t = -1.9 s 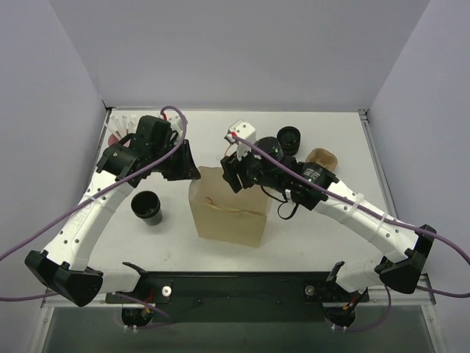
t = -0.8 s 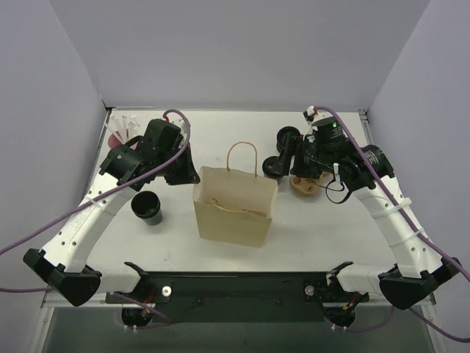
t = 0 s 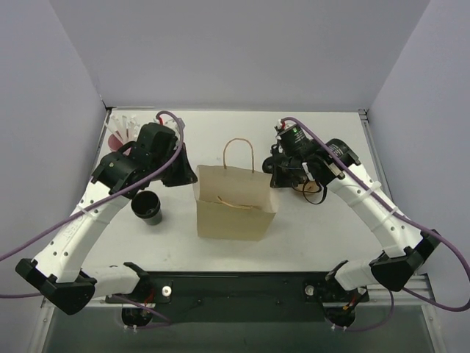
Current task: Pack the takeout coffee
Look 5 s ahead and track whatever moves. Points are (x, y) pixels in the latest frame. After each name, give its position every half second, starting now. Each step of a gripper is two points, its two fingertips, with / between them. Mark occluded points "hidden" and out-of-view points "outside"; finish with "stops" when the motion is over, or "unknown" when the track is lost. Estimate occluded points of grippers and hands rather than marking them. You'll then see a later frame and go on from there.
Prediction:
brown paper bag: (235, 202) (223, 175) (222, 186) (221, 196) (220, 203) (219, 204) (218, 204) (221, 202) (224, 200) stops
cardboard cup carrier: hidden (215, 181) (215, 186) (214, 192) (213, 196) (213, 196) (213, 196) (216, 195) (218, 195) stops
robot's left gripper: (195, 179)/(195, 179) (184, 166)/(184, 166) (182, 191)/(195, 192) (171, 195)/(186, 195) (168, 204)/(183, 202) (168, 202)/(183, 201) (175, 203)/(178, 203) (181, 202)/(181, 202) (188, 202)/(188, 202) stops
robot's right gripper: (272, 186)/(272, 186) (257, 166)/(257, 166) (248, 176)/(248, 176) (251, 186)/(251, 186) (252, 184)/(252, 184) (251, 184)/(251, 184) (251, 184)/(251, 184) (250, 174)/(265, 171) (285, 150)/(307, 153) (268, 158)/(288, 155) (266, 165)/(285, 159)

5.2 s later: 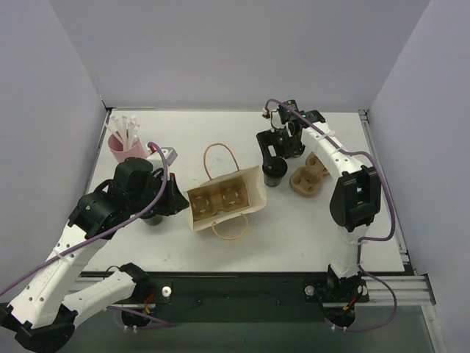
brown paper bag: (225, 198) (225, 198) (224, 193) (224, 185) (228, 187) (227, 185) (231, 186) (231, 189) (231, 189) (232, 197) (231, 215)
cardboard cup carrier: (217, 199) (217, 199) (218, 198) (220, 196) (220, 194) (222, 191) (226, 187) (226, 188) (225, 188) hidden hidden
black lidded coffee cup: (274, 171) (274, 171) (278, 164) (284, 150) (250, 152) hidden hidden hidden hidden hidden hidden
robot's left gripper: (188, 203)/(188, 203) (188, 203)/(188, 203) (190, 202)/(190, 202) (192, 193)/(192, 193) (194, 189)/(194, 189) (196, 184)/(196, 184) (197, 180)/(197, 180) (197, 193)/(197, 193) (197, 193)/(197, 193) (199, 192)/(199, 192) (192, 209)/(192, 209)
robot's right gripper: (265, 164)/(283, 158) (265, 168)/(281, 161) (270, 167)/(285, 161) (281, 147)/(299, 138) (252, 162)/(266, 143) (246, 191)/(255, 171) (233, 216)/(238, 194) (233, 204)/(238, 183) (230, 200)/(231, 180) (220, 216)/(219, 195) (215, 233)/(216, 211)

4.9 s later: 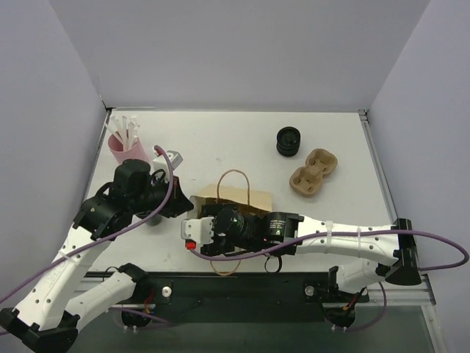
brown paper bag: (231, 216) (231, 212) (231, 208) (231, 204) (229, 202) (224, 199) (225, 198) (225, 196) (225, 196) (223, 193) (221, 191)
robot's right gripper: (214, 234)/(215, 212) (226, 226)/(227, 206) (239, 218)/(239, 198) (239, 212)/(238, 192) (239, 205)/(237, 186) (233, 200)/(231, 181) (235, 205)/(231, 187) (230, 199)/(226, 182) (234, 195)/(229, 178) (232, 192)/(228, 175) (228, 188)/(226, 171)

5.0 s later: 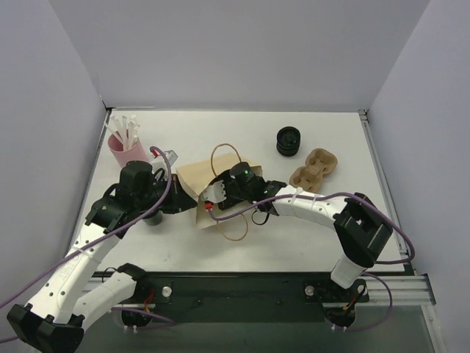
brown paper bag: (221, 190) (218, 187) (217, 185) (225, 183) (231, 191) (230, 194) (228, 193) (227, 193) (225, 191) (225, 186) (229, 188)
robot's left gripper: (196, 203)/(196, 203) (197, 200)/(197, 200) (197, 198)/(197, 198) (201, 188)/(201, 188) (201, 197)/(201, 197) (200, 199)/(200, 199) (197, 199)/(197, 199) (180, 190)/(190, 189) (176, 198)/(188, 196) (188, 189)/(188, 189) (195, 195)/(195, 195)
robot's right gripper: (228, 187)/(225, 171) (224, 183)/(222, 166) (221, 180)/(221, 163) (234, 185)/(233, 166) (241, 205)/(237, 185) (243, 200)/(240, 180) (238, 193)/(235, 174) (233, 195)/(232, 176) (232, 193)/(233, 174) (234, 190)/(234, 171) (239, 190)/(238, 172)

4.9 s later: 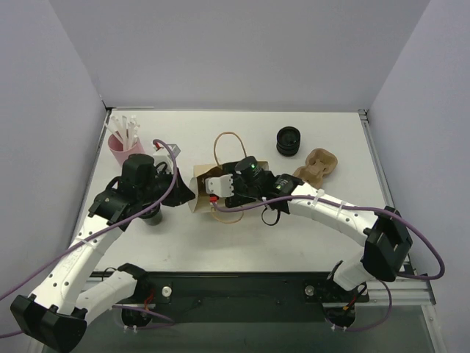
brown paper bag: (229, 187) (231, 196) (231, 199) (230, 199) (230, 199) (228, 198) (227, 197) (226, 196) (224, 195) (225, 193) (229, 193)
robot's left gripper: (194, 195)/(194, 195) (195, 208)/(195, 208) (196, 211)/(196, 211) (197, 213)/(197, 213) (198, 213)/(198, 213) (197, 213)/(197, 213) (197, 214)/(197, 214) (197, 213)/(197, 213) (198, 211)/(198, 211) (199, 207)/(199, 207) (200, 204)/(200, 204)
robot's right gripper: (239, 187)/(238, 169) (232, 210)/(232, 191) (243, 199)/(241, 180) (243, 197)/(240, 179) (241, 196)/(237, 178) (239, 197)/(236, 179) (237, 196)/(235, 179) (236, 195)/(234, 178) (236, 197)/(235, 172) (237, 196)/(235, 171) (241, 198)/(238, 173)

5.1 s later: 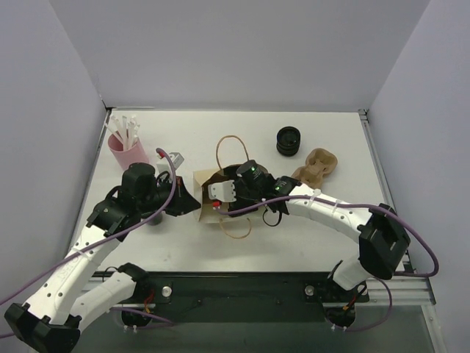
brown paper bag: (230, 193) (235, 191) (234, 187) (234, 183) stops
white wrapped straw: (120, 140) (120, 140) hidden hidden hidden hidden hidden (120, 140) (120, 140) (118, 138) (127, 125)
robot's left gripper: (200, 205)/(200, 205) (202, 198)/(202, 198) (204, 190)/(205, 190) (195, 165)/(205, 164) (166, 153)/(179, 151) (137, 180)/(151, 174) (113, 139)/(126, 132) (100, 131)/(107, 125) (105, 130)/(108, 127) (95, 119)/(96, 118) (74, 106)/(76, 104)
robot's right gripper: (241, 199)/(239, 174) (243, 200)/(241, 175) (241, 189)/(241, 169) (238, 172)/(241, 154) (236, 156)/(244, 140) (249, 143)/(278, 127) (263, 170)/(290, 156) (267, 175)/(294, 160) (266, 177)/(292, 161) (272, 172)/(300, 155) (288, 177)/(316, 161)

